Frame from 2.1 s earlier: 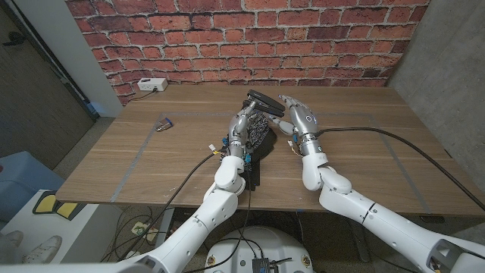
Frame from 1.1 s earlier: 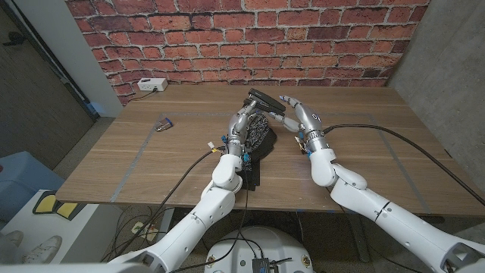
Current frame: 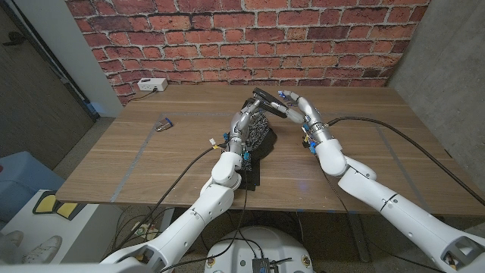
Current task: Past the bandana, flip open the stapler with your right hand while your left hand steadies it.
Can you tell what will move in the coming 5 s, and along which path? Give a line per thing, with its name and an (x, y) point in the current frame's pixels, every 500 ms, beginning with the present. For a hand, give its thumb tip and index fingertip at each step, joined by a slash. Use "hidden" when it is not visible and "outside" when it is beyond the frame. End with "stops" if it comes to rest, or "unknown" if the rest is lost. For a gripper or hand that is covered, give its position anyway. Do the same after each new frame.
black stapler: (270, 102) (271, 104) (272, 105) (273, 106) (274, 107) (275, 109) (276, 109) stops
left hand: (259, 101)/(255, 103) (260, 102)/(256, 104) (261, 103)/(257, 105) (262, 104)/(259, 107) (262, 105)/(260, 107) (263, 106)/(261, 109) (264, 106)/(262, 109) (265, 106)/(262, 109) stops
right hand: (271, 104)/(279, 93) (271, 101)/(278, 90) (270, 99)/(275, 88) (268, 98)/(272, 89) (265, 98)/(267, 91) (263, 97)/(261, 93) (262, 98)/(262, 94) (262, 99)/(262, 95) stops

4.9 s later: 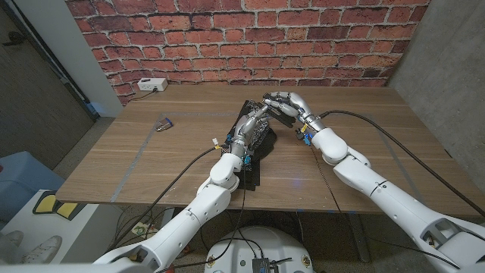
right hand: (265, 100)/(266, 96) (266, 101)/(267, 95) (267, 100)/(268, 94) (271, 97)/(271, 92) (275, 95)/(276, 89) (281, 91)/(282, 86) (286, 88)/(289, 83) (289, 85)/(293, 81) (291, 83)/(295, 79) (292, 83)/(297, 78) (295, 82)/(300, 77)

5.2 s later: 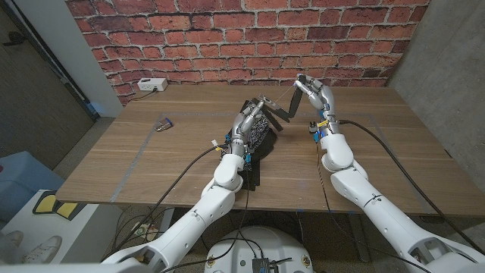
black stapler: (280, 105) (280, 105) (280, 103) (279, 102) (278, 100) (277, 98) (276, 96) (275, 95) (273, 93) (271, 91) (268, 90)
left hand: (263, 102)/(261, 113) (262, 100)/(258, 110) (260, 99)/(256, 109) (257, 97)/(253, 105) (255, 95)/(249, 100) (253, 92)/(246, 96) (251, 90)/(244, 93) (249, 88)/(242, 91) (246, 85)/(239, 88) (243, 83)/(235, 85) (239, 81)/(232, 83)
right hand: (296, 82)/(301, 77) (301, 82)/(305, 76) (305, 83)/(309, 77) (308, 83)/(312, 78) (310, 84)/(314, 78) (312, 84)/(316, 78) (313, 84)/(317, 78) (314, 84)/(317, 79) (313, 85)/(316, 80) (311, 85)/(314, 80) (309, 84)/(312, 80)

